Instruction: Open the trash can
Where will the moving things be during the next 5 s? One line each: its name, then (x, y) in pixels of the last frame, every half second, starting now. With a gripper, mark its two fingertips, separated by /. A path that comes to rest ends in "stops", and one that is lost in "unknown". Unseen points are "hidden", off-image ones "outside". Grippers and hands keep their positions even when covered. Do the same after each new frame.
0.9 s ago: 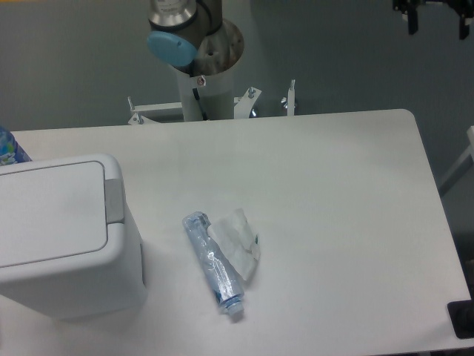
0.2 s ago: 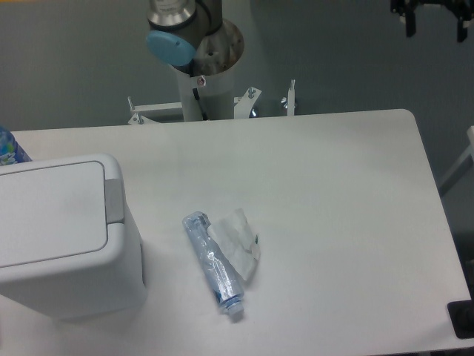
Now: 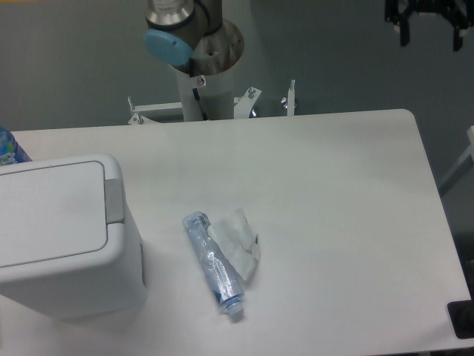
white trash can lid: (50, 214) (50, 214) (50, 214) (50, 214) (50, 214) (50, 214) (50, 214) (50, 214) (50, 214) (12, 192) hidden
gripper: (457, 47)/(407, 44) (461, 75)/(403, 77) (418, 104)/(359, 112) (300, 171)/(247, 175) (217, 202)/(164, 201) (184, 207)/(130, 203) (173, 208)/(120, 204) (169, 209)/(116, 205) (170, 210)/(117, 206) stops

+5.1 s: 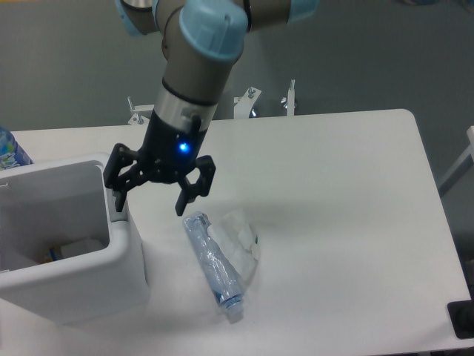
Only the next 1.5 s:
gripper: (176, 212)/(120, 208) (267, 192)/(207, 198) (391, 151)/(335, 170) (446, 120)/(386, 136)

